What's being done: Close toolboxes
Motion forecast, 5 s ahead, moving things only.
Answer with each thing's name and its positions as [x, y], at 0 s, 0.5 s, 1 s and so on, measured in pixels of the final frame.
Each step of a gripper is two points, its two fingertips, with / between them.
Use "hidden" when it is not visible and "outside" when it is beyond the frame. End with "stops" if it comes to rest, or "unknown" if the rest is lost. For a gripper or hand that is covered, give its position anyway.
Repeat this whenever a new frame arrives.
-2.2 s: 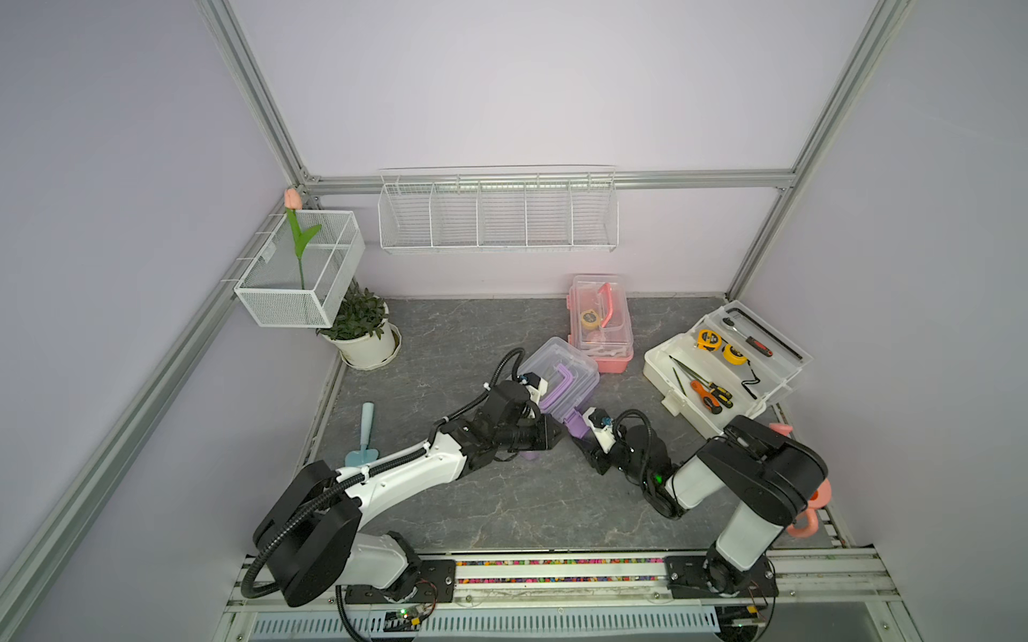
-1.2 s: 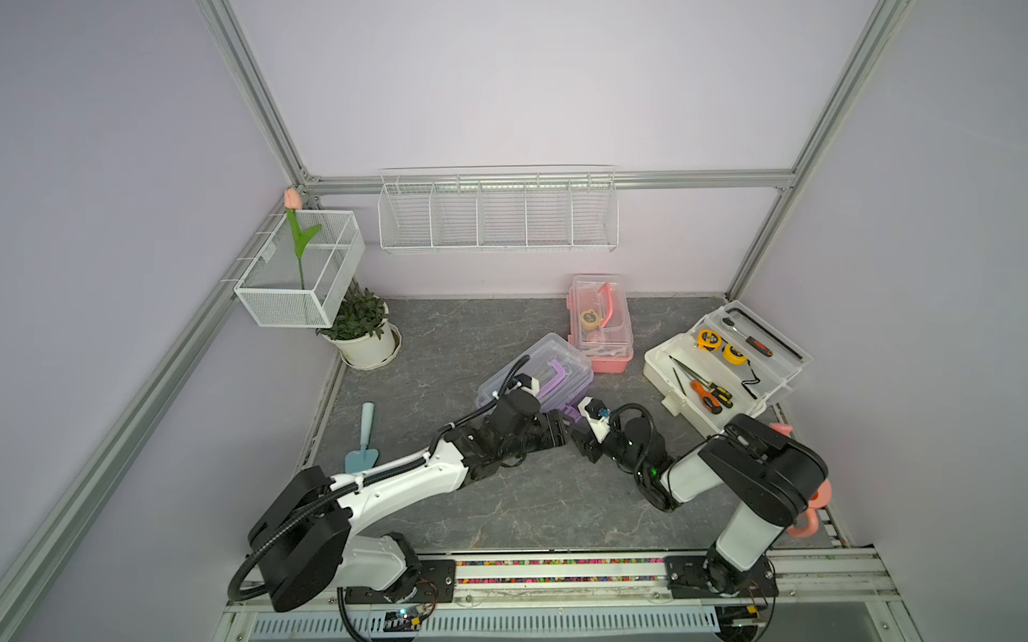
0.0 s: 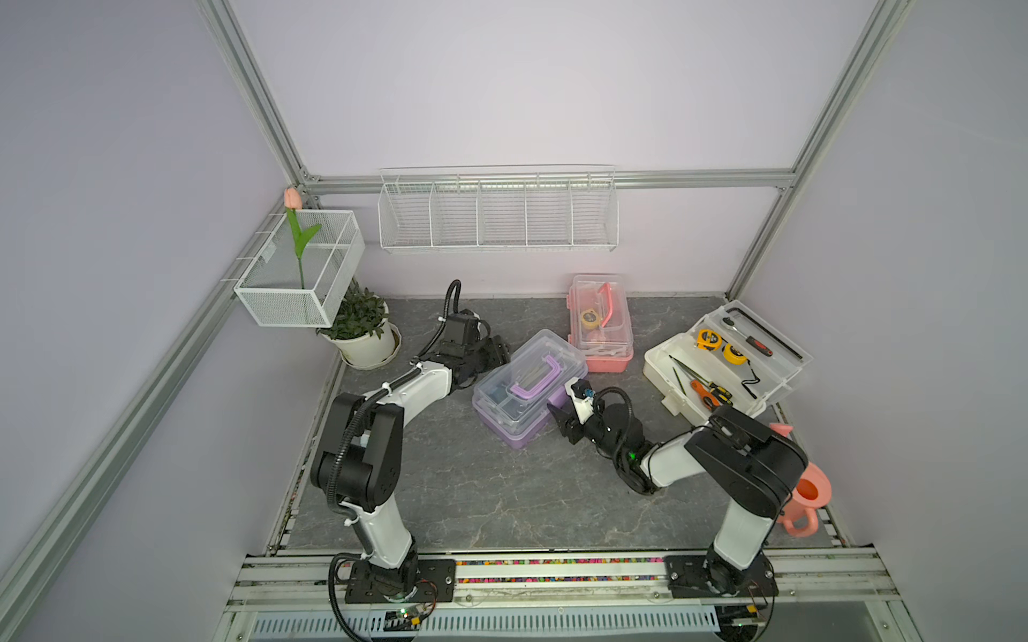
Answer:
robot's right gripper: [549, 405]/[566, 391] [547, 401]/[566, 396] [548, 401]/[565, 403] [553, 385]/[567, 391] [556, 374]/[566, 379] [556, 388]/[568, 394] [559, 390]/[569, 395] [557, 381]/[564, 386] stops

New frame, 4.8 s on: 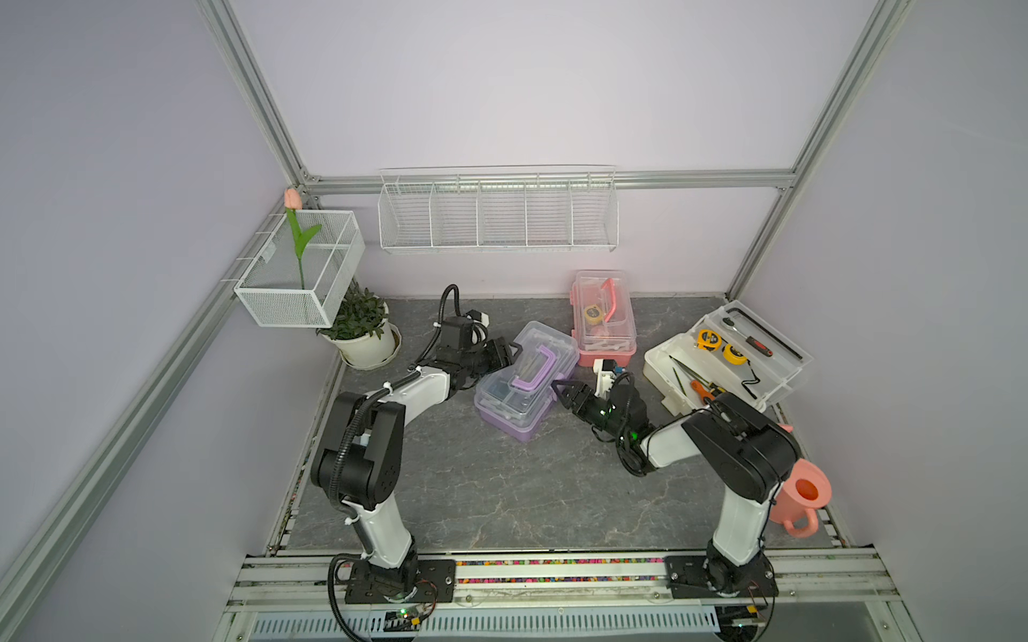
purple toolbox: [527, 382] [525, 379] [525, 379] [525, 379] [525, 379] [525, 379] [525, 377] [523, 376] [508, 371] [490, 357] [501, 334]
robot's left gripper: [504, 358]/[522, 349] [502, 357]/[521, 349] [502, 357]/[521, 349] [502, 357]/[521, 349] [504, 356]/[522, 348] [505, 355]/[522, 347] [506, 353]/[522, 346] [499, 359]/[517, 350] [463, 359]/[490, 349] [463, 389]/[489, 374] [488, 366]/[509, 350]
robot's right gripper: [553, 383]/[562, 391] [553, 381]/[561, 388] [555, 388]/[563, 396] [555, 387]/[563, 396] [557, 388]/[567, 396] [554, 383]/[562, 389] [554, 381]/[559, 387] [552, 383]/[560, 390] [531, 375]/[539, 381] [512, 344]/[522, 346] [573, 329]/[593, 328]

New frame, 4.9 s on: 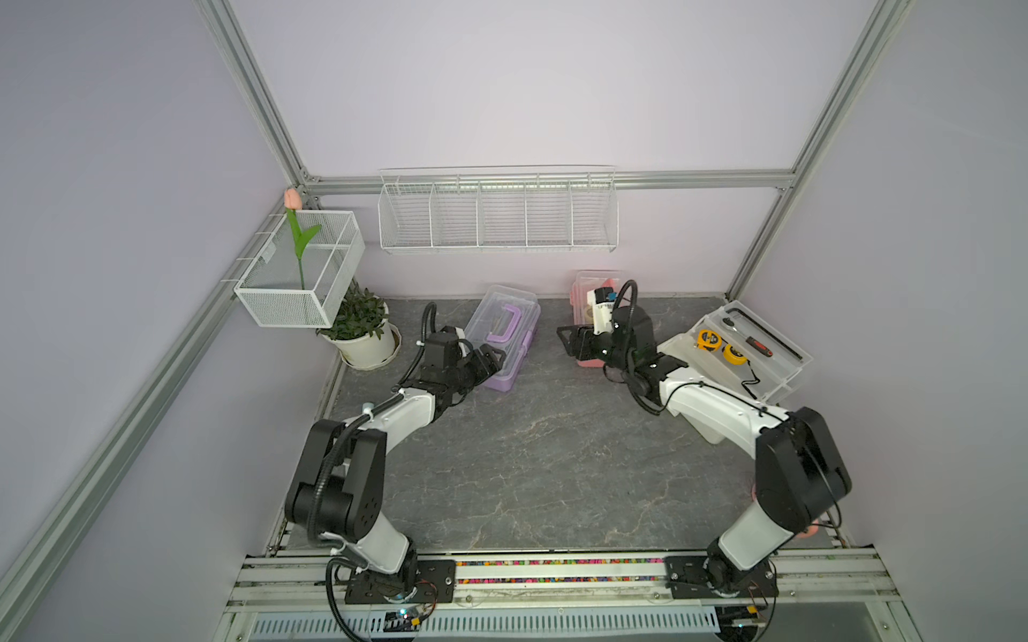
purple toolbox: [500, 337] [510, 316] [514, 308] stops
white toolbox: [723, 371] [723, 371] [723, 371] [718, 374] [674, 400] [622, 429] [622, 429] [622, 429] [622, 429] [597, 433] [568, 423]
robot's left gripper: [483, 370]/[504, 354] [514, 333]/[534, 318] [506, 356]/[529, 344] [502, 360]/[526, 348] [499, 357]/[524, 346] [482, 365]/[508, 353] [514, 381]/[542, 376] [548, 369]/[572, 364] [573, 378]/[576, 377] [553, 410]/[556, 410] [495, 438]/[504, 435]
robot's right gripper: [558, 330]/[577, 328] [631, 370]/[656, 370] [644, 379]/[671, 378] [640, 386]/[664, 383] [596, 429]/[617, 424] [540, 452]/[558, 443] [623, 392]/[646, 391] [708, 454]/[710, 455] [699, 428]/[703, 430] [659, 409]/[663, 411] [593, 368]/[598, 369]

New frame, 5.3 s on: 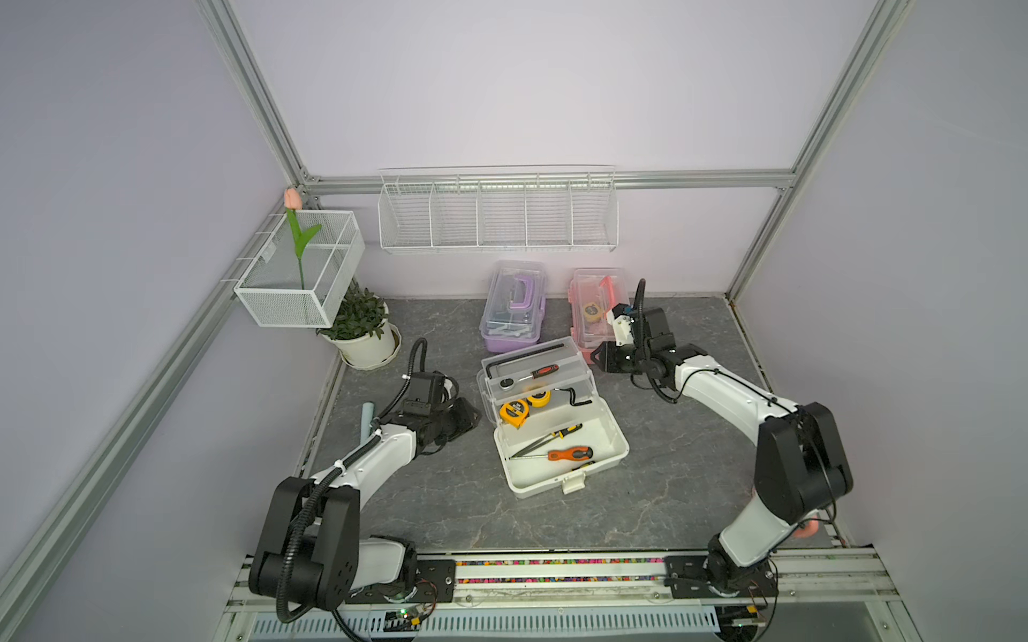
robot's left gripper: [469, 421]/[480, 414] [459, 378]/[472, 367] [475, 376]/[484, 369] [481, 384]/[486, 381] [482, 377]/[484, 376] [479, 369]/[481, 369] [486, 364]/[488, 364] [494, 369]/[496, 369] [498, 373]/[500, 373] [471, 350]/[512, 351] [456, 339]/[494, 334]
robot's right gripper: [591, 356]/[599, 357] [602, 420]/[617, 418] [604, 417]/[625, 414] [602, 384]/[632, 386] [599, 379]/[629, 380] [603, 364]/[632, 364] [592, 360]/[622, 358] [591, 361]/[616, 355] [603, 358]/[606, 357] [595, 351]/[598, 350] [586, 346]/[589, 345]

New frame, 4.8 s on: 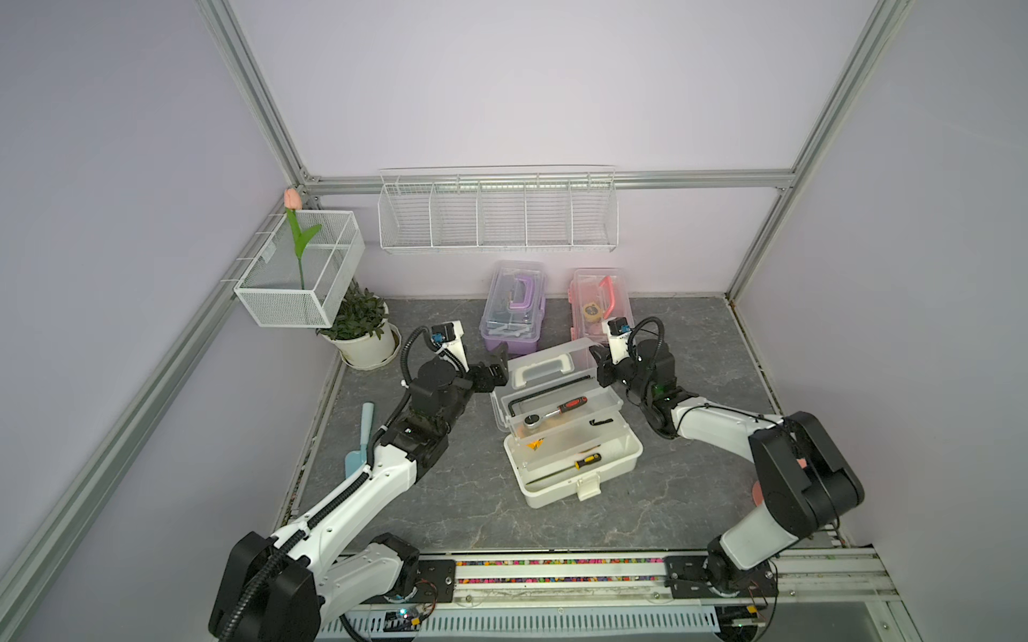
white toolbox: [565, 424] [563, 429] [566, 440] [570, 448] [573, 454] [573, 462] [567, 455] [543, 432] [534, 424] stops
robot's left gripper: [465, 347]/[504, 344] [467, 333]/[502, 327] [518, 355]/[538, 349] [536, 368]/[557, 366] [541, 378]/[565, 378] [537, 380]/[563, 381] [535, 386]/[562, 386] [516, 405]/[543, 401] [505, 401]/[534, 396] [521, 369]/[547, 364] [532, 362]/[557, 357]
robot's right gripper: [590, 347]/[593, 346] [593, 354]/[596, 353] [596, 371]/[608, 364] [611, 403]/[632, 394] [626, 450]/[646, 451] [650, 467]/[668, 473] [627, 475]/[643, 482] [585, 427]/[599, 432] [574, 404]/[589, 408] [582, 425]/[601, 414] [573, 448]/[590, 424]

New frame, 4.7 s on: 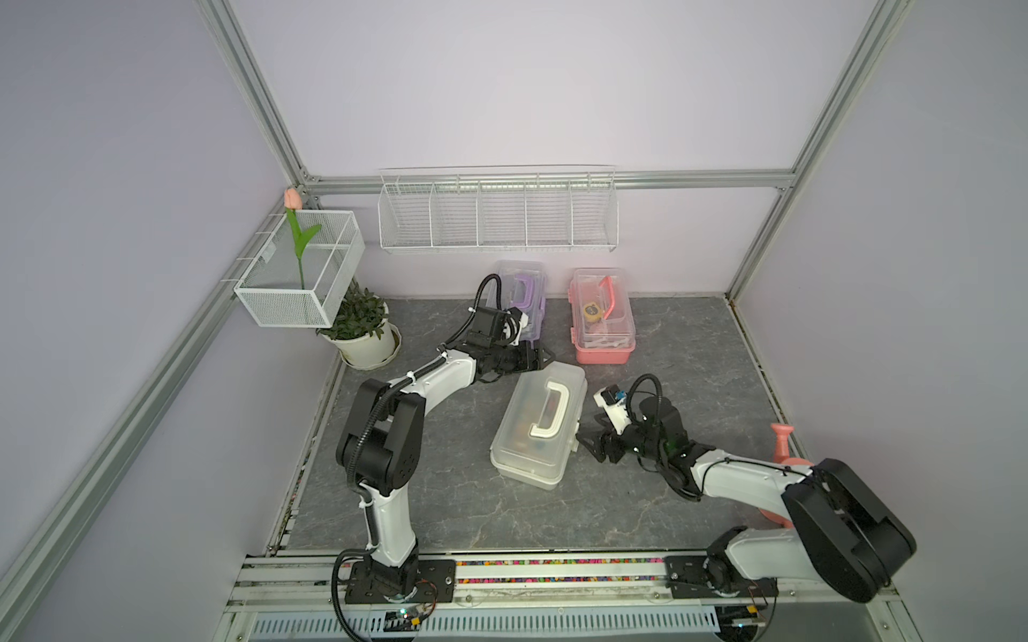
robot's left gripper: [531, 362]/[555, 357] [527, 363]/[554, 360] [520, 377]/[548, 374] [513, 381]/[543, 379] stops
robot's right gripper: [576, 436]/[595, 419] [569, 452]/[584, 427] [563, 449]/[576, 425] [554, 451]/[565, 428] [556, 453]/[566, 433] [565, 455]/[574, 438] [568, 453]/[579, 437] [564, 440]/[575, 428] [558, 433]/[570, 425] [554, 430]/[565, 427] [557, 432]/[573, 429]

